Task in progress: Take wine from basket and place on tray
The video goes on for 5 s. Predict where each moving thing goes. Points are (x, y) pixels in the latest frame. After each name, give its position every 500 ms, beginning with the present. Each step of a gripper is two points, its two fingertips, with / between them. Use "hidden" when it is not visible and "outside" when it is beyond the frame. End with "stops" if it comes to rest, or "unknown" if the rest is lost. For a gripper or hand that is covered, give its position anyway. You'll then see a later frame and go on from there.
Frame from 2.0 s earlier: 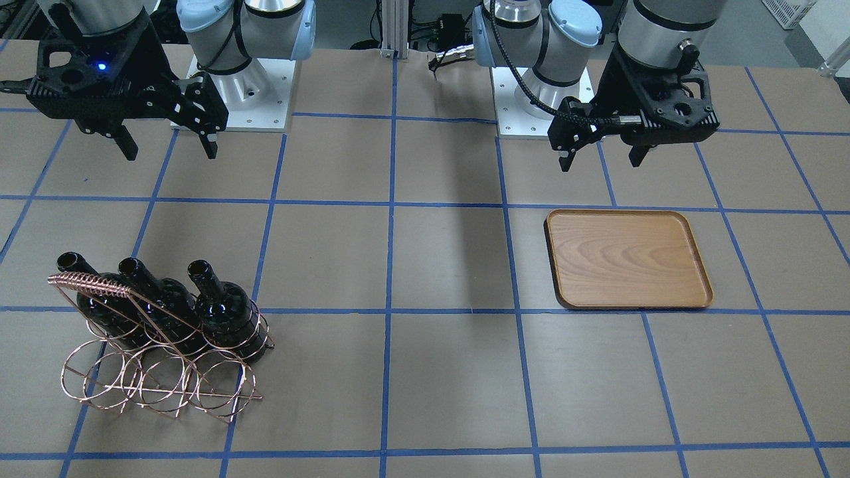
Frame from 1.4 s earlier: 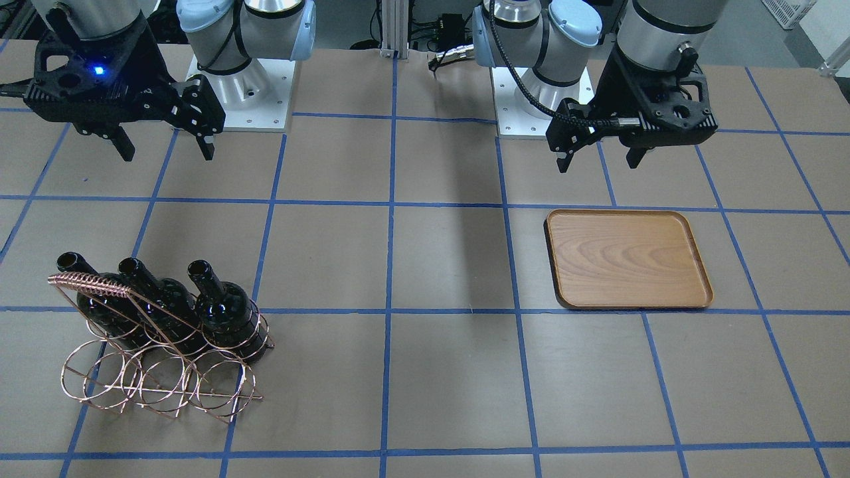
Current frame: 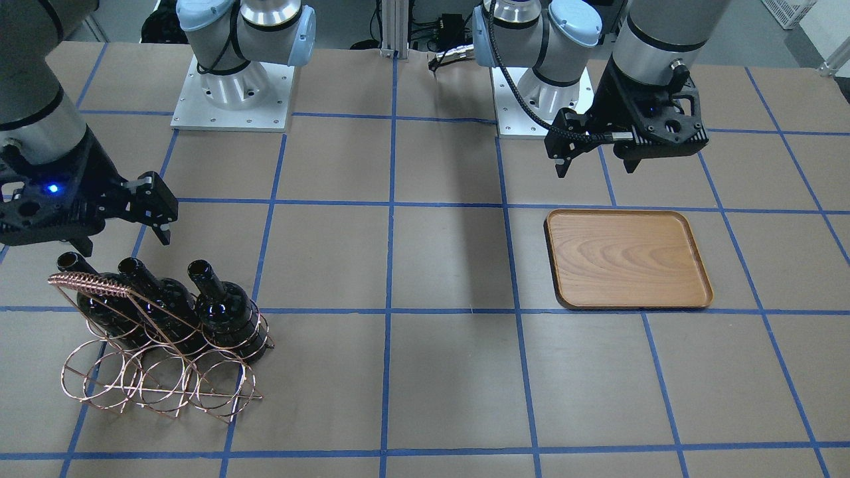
dark wine bottle: (166, 309) (166, 309) (166, 309) (166, 309) (166, 309) (166, 309) (166, 309) (164, 302) (162, 295) (195, 260) (233, 221)
robot's right gripper: (167, 244)/(96, 254) (174, 259)/(114, 268) (175, 268)/(118, 276) (166, 272)/(130, 277) (164, 272)/(129, 277) (164, 271)/(128, 276) (162, 271)/(129, 276) (158, 270)/(134, 273) (144, 251)/(119, 254) (135, 185)/(108, 189) (160, 110)/(132, 113)

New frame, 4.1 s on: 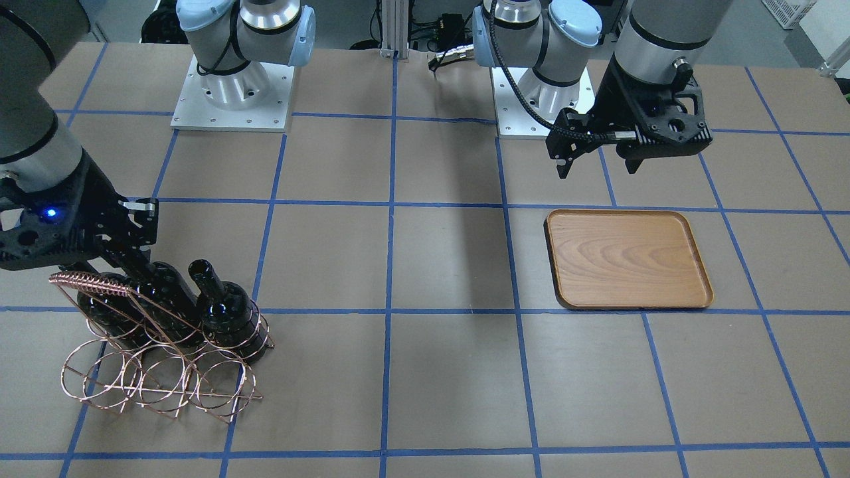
dark wine bottle: (162, 293) (201, 254) (239, 214) (278, 175) (327, 181) (377, 190) (427, 198) (477, 207) stops
robot's left gripper: (626, 168)/(564, 173) (626, 168)/(564, 172) (636, 169)/(574, 174) (668, 169)/(603, 170) (707, 157)/(641, 157) (719, 147)/(653, 148) (717, 146)/(652, 147) (715, 146)/(650, 147) (713, 145)/(648, 146) (694, 134)/(632, 137) (617, 130)/(559, 139)
robot's right gripper: (141, 243)/(115, 246) (135, 173)/(108, 176) (175, 105)/(147, 108) (264, 108)/(238, 110) (341, 129)/(318, 132) (407, 143)/(385, 146) (458, 145)/(438, 147) (489, 160)/(470, 161) (490, 165)/(468, 167) (492, 149)/(438, 151) (420, 156)/(355, 154)

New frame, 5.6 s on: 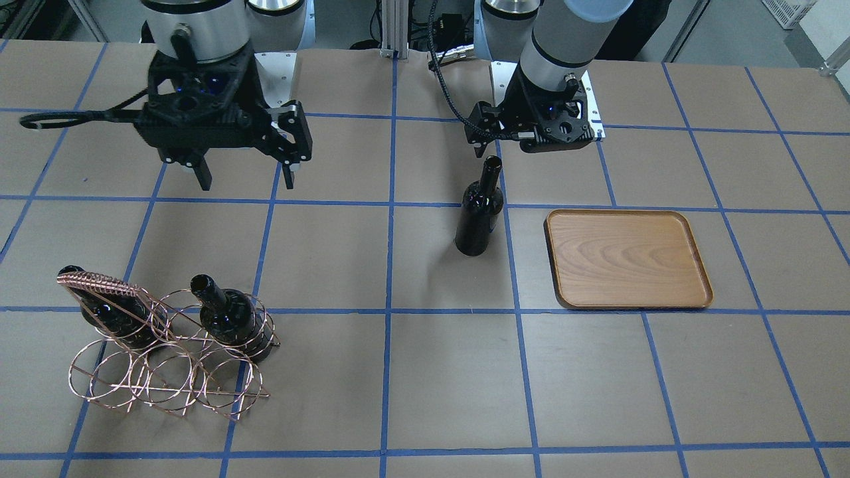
dark wine bottle: (479, 212) (479, 212) (479, 212) (479, 212) (539, 211) (605, 208) (647, 208) (648, 212) (649, 215) stops
robot's left gripper: (532, 149)/(480, 153) (526, 176)/(477, 179) (514, 177)/(466, 182) (500, 182)/(477, 184) (524, 182)/(504, 182) (623, 178)/(603, 177) (691, 173)/(672, 172) (693, 181)/(675, 179) (689, 185)/(671, 183) (691, 187)/(670, 184) (713, 185)/(670, 181)
robot's right gripper: (289, 183)/(213, 183) (262, 162)/(186, 160) (253, 158)/(179, 157) (223, 160)/(147, 161) (198, 162)/(123, 160) (196, 161)/(120, 160) (199, 162)/(125, 160) stops

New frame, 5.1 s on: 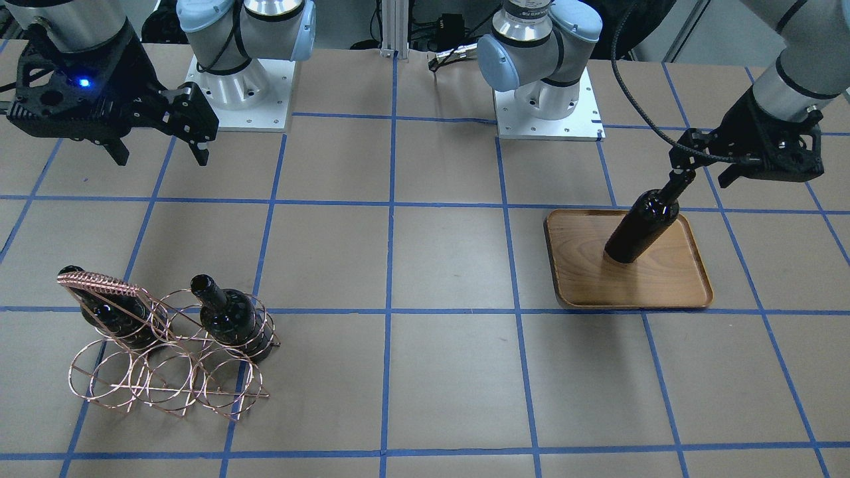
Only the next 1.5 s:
robot's left gripper: (718, 184)/(672, 181) (728, 161)/(666, 166) (666, 167)/(600, 174) (640, 170)/(574, 173)

